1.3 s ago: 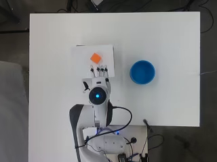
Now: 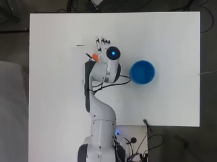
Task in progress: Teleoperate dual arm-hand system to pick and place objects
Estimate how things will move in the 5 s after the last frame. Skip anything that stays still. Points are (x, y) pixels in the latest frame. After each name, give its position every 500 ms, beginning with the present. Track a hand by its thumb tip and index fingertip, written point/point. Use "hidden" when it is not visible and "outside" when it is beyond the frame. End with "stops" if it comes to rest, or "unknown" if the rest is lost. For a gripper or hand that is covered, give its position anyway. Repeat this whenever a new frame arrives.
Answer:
orange cube: (96, 58) (96, 58) (95, 55) (112, 51) (135, 60) (148, 69) (144, 70) hidden hidden (140, 77) (140, 77)
white paper sheet: (92, 62) (92, 62) (91, 66) (90, 68) stops
five-fingered robot hand: (86, 54)/(97, 37) (89, 60)/(99, 47) (90, 58)/(98, 47) (108, 54)/(116, 44) (130, 62)/(140, 54) (142, 70)/(152, 64) (138, 71)/(149, 64) (134, 68)/(140, 62) (114, 67)/(119, 57) (79, 71)/(87, 55) (66, 76)/(75, 60)

